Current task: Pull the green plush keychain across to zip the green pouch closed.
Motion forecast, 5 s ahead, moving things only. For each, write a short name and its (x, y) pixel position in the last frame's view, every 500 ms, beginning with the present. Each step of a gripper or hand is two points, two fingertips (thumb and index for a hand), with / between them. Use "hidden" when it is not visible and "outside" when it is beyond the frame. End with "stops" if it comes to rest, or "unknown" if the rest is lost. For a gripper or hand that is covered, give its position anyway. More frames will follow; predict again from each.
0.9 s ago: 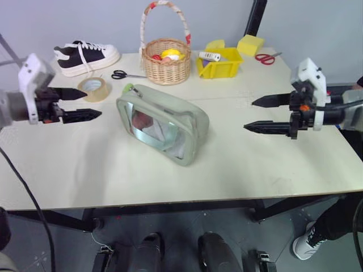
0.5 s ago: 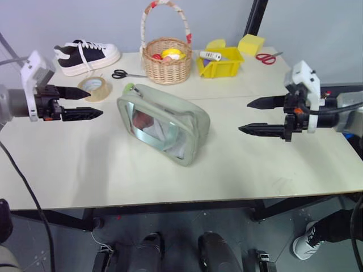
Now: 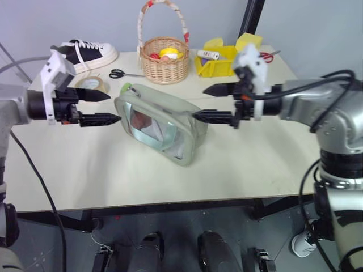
green pouch with clear window: (162, 125) (162, 125) (152, 120) (150, 119) (150, 120) (151, 121) stops
green plush keychain: (128, 90) (128, 90) (105, 104) (101, 106) (103, 105) (105, 105) (105, 106) (100, 97) (127, 94) (140, 94) (141, 94)
left gripper: (111, 97)/(121, 118) (118, 102)/(129, 124) (101, 102)/(116, 121) (84, 102)/(101, 115) (66, 101)/(86, 109) (85, 106)/(97, 111) (100, 109)/(104, 113) (96, 98)/(97, 101) (126, 91)/(127, 94) (133, 95)/(135, 98) (124, 107)/(126, 110)
right gripper: (202, 91)/(192, 115) (169, 107)/(160, 128) (165, 110)/(162, 118) (171, 106)/(170, 117) (181, 100)/(180, 119) (184, 111)/(182, 124) (185, 116)/(182, 123) (185, 116)/(182, 122) (184, 115)/(182, 120) stops
human hand: outside (342, 110)/(336, 107) (345, 115)/(340, 112) (349, 117)/(345, 113) (353, 119)/(350, 114) (351, 118)/(348, 114) (354, 121)/(351, 117) (357, 122)/(353, 117) (340, 113)/(336, 109) (336, 112)/(332, 109) (339, 116)/(335, 112)

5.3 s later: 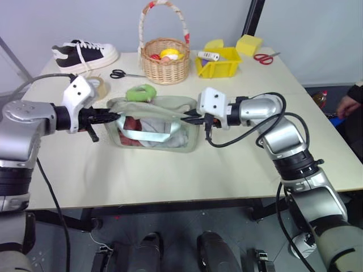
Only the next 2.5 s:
green pouch with clear window: (152, 124) (155, 123) (158, 123) (161, 123) (164, 123) (166, 122)
green plush keychain: (141, 94) (144, 93) (146, 93) (172, 104) (199, 114) (219, 124)
left gripper: (119, 114)/(121, 117) (122, 116)/(123, 118) (124, 118)/(125, 120) (127, 118)/(129, 120) (130, 118)/(132, 120) (132, 118)/(134, 121)
right gripper: (184, 113)/(180, 118) (166, 92)/(160, 106) (147, 80)/(140, 101) (173, 95)/(168, 110) (200, 110)/(196, 118) (219, 123)/(216, 126)
human hand: (341, 118)/(337, 114) (342, 119)/(338, 116) (348, 124)/(343, 120) (349, 124)/(344, 120) (350, 124)/(345, 119) (352, 124)/(348, 120)

